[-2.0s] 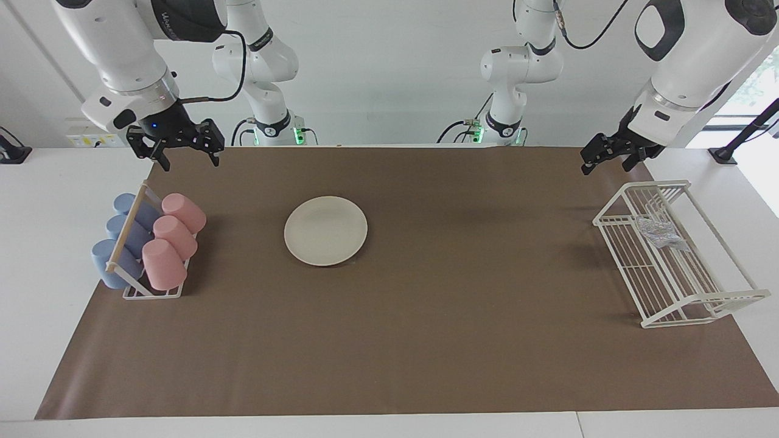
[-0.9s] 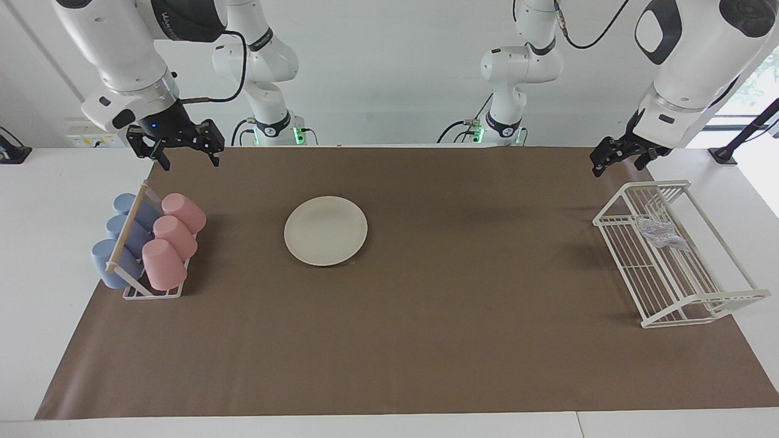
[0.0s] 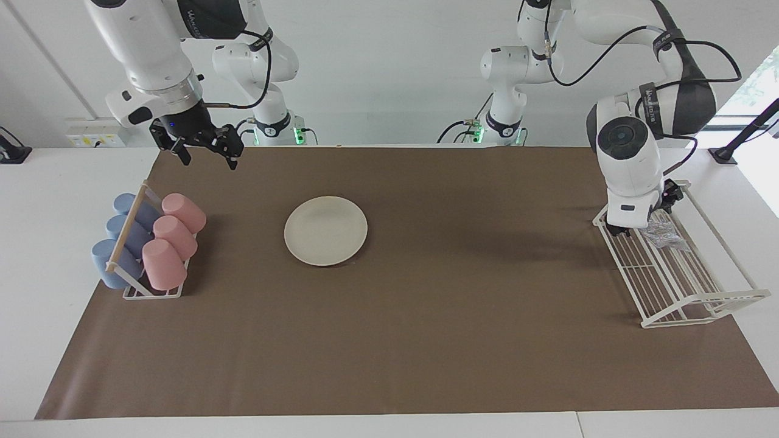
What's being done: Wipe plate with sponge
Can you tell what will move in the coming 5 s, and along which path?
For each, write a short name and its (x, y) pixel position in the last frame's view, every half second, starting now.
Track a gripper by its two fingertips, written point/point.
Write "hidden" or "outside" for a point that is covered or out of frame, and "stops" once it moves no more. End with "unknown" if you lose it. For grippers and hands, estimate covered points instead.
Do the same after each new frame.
silver mesh sponge: (662, 234) (662, 234) (662, 234) (663, 234) (664, 234) (638, 213) (596, 187) (553, 168) (512, 156) (482, 151) (464, 150)
robot's left gripper: (630, 234)/(667, 212) (638, 249)/(675, 227) (634, 245)/(670, 223) (639, 242)/(664, 227) (654, 234)/(656, 233) (640, 210)/(642, 208) (593, 184)/(595, 183) (556, 164)/(556, 165) (523, 147)/(523, 148) (490, 147)/(490, 148) (472, 142)/(472, 143)
robot's right gripper: (190, 163)/(233, 167) (212, 152)/(250, 164) (236, 143)/(269, 163) (270, 138)/(293, 162) (308, 139)/(318, 167) (347, 128)/(360, 154) (364, 135)/(370, 162) (412, 137)/(415, 166) (449, 131)/(450, 157) (453, 129)/(457, 153) (454, 128)/(462, 151)

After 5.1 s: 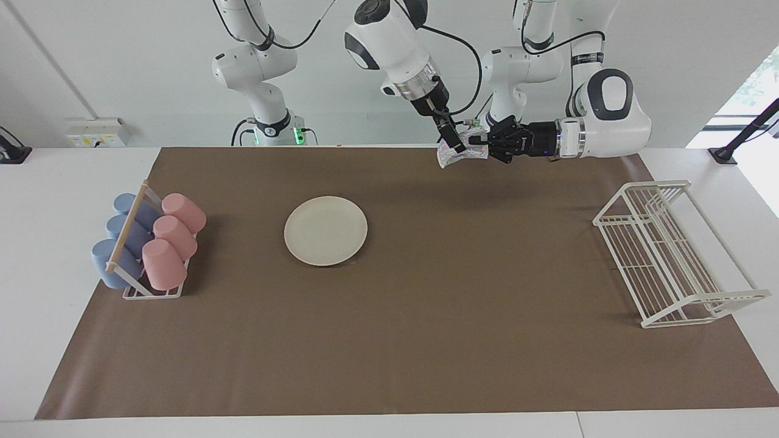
silver mesh sponge: (461, 150) (461, 148) (459, 146) (451, 151) (389, 200) (362, 217) (338, 229) (342, 228) (351, 222) (338, 230) (319, 238)
robot's left gripper: (471, 142)/(471, 143) (470, 140)/(470, 142) (469, 139)/(469, 140) (470, 132)/(470, 144) (477, 124)/(475, 151) (479, 133)/(482, 158) (499, 152)/(510, 171) (507, 172)/(525, 186) (496, 185)/(518, 193) stops
robot's right gripper: (453, 129)/(462, 151) (451, 132)/(459, 154) (456, 145)/(458, 150) (451, 150)/(452, 153) (384, 203)/(385, 205) (345, 224)/(346, 227) (333, 231)/(334, 234) (311, 239)/(313, 241) (344, 229)/(346, 231) (331, 235)/(333, 237) (314, 242)/(316, 244)

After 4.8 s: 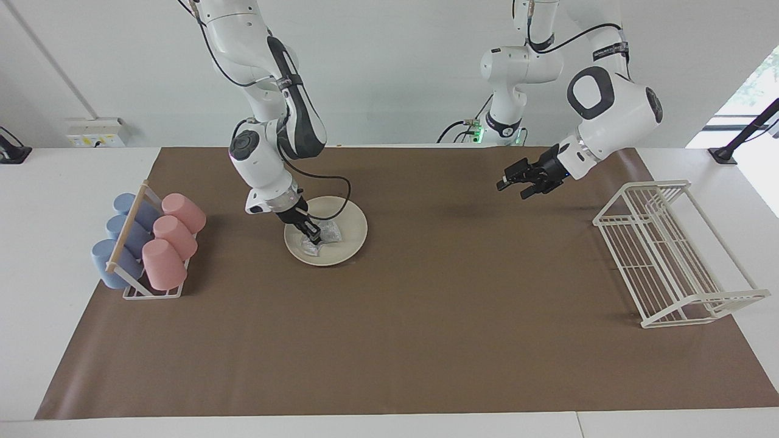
silver mesh sponge: (321, 237) (316, 238) (324, 237) (343, 229) (349, 201) (363, 167) (388, 142) (405, 143) stops
robot's left gripper: (500, 188)/(521, 196) (501, 189)/(523, 197) (502, 190)/(524, 198) (503, 191)/(525, 198) (504, 191)/(525, 198) (499, 177)/(511, 187) (493, 150)/(494, 168) (452, 136)/(455, 159) (423, 127)/(428, 151) (417, 135)/(419, 146) (417, 139)/(418, 140)
robot's right gripper: (315, 241)/(317, 243) (311, 243)/(313, 245) (319, 241)/(321, 243) (338, 233)/(340, 235) (349, 216)/(351, 218) (352, 160)/(354, 163) (384, 143)/(386, 146) (400, 145)/(401, 148) stops

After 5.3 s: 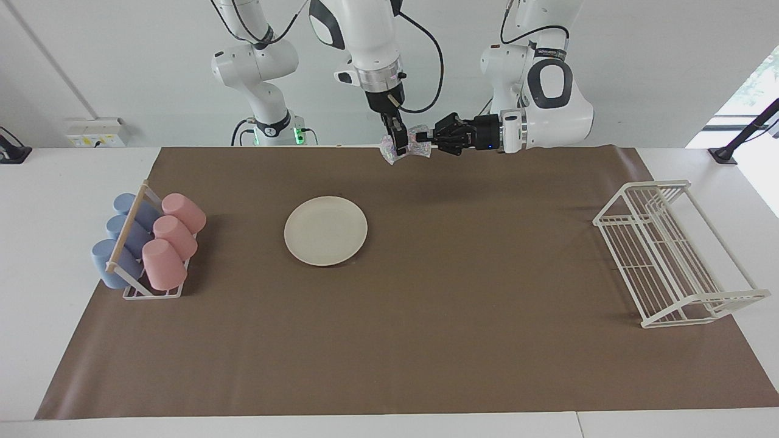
silver mesh sponge: (405, 145) (413, 153) (448, 171) (480, 185) (506, 187) (541, 178) (590, 169) (636, 169) (674, 195) (681, 221) (666, 233)
robot's left gripper: (418, 138)/(418, 140) (425, 147)/(425, 148) (464, 170)/(465, 170) (492, 178)/(493, 179) (503, 178)/(504, 178) (536, 163)/(538, 162) (577, 153)/(579, 153) (625, 163)/(627, 162) (662, 191)/(664, 190) (666, 223)/(667, 222) (655, 228)/(657, 227)
robot's right gripper: (393, 139)/(401, 154) (336, 141)/(361, 161) (250, 161)/(282, 174) (197, 174)/(236, 172) (157, 167)/(204, 164) (157, 169)/(205, 165) (143, 165)/(190, 163) stops

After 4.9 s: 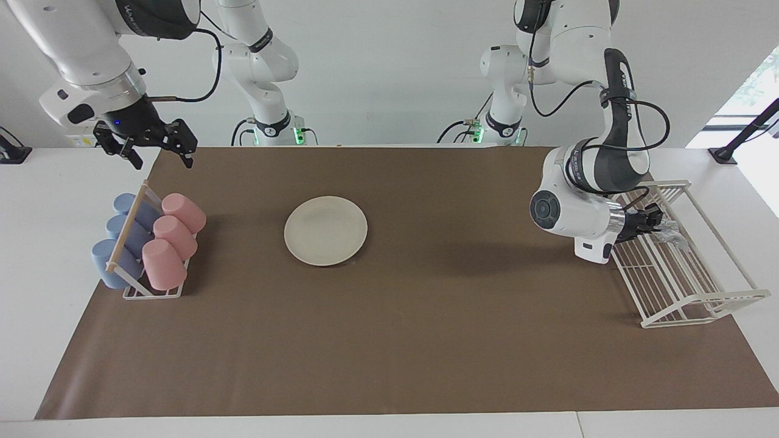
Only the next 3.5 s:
robot's left gripper: (655, 228)/(657, 227) (647, 235)/(657, 229) (634, 242)/(669, 221) (634, 227)/(671, 202) (636, 193)/(669, 171) (617, 167)/(653, 159) (586, 173)/(624, 168) (597, 176)/(638, 174)

